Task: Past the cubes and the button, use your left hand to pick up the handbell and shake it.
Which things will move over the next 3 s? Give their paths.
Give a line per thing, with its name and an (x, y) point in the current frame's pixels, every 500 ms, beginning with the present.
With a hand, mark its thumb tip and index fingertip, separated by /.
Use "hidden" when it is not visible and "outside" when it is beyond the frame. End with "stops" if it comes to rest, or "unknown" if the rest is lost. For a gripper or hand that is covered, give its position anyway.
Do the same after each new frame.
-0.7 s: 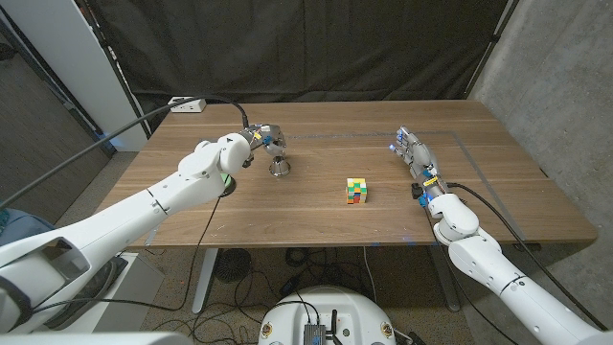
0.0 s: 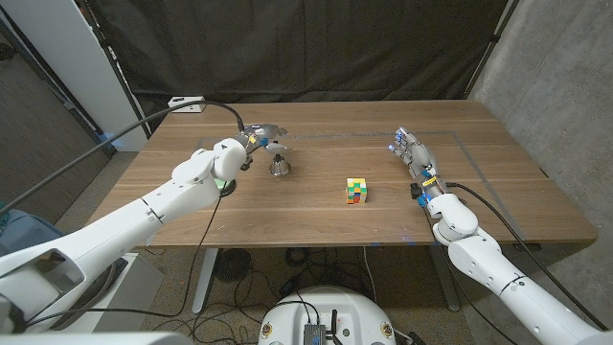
left robot hand: (289, 150)/(286, 133) (291, 141)/(284, 125) (292, 133)/(284, 118) (293, 124)/(284, 110) (279, 121)/(272, 108) (266, 117)/(261, 107) (255, 115)/(252, 105)

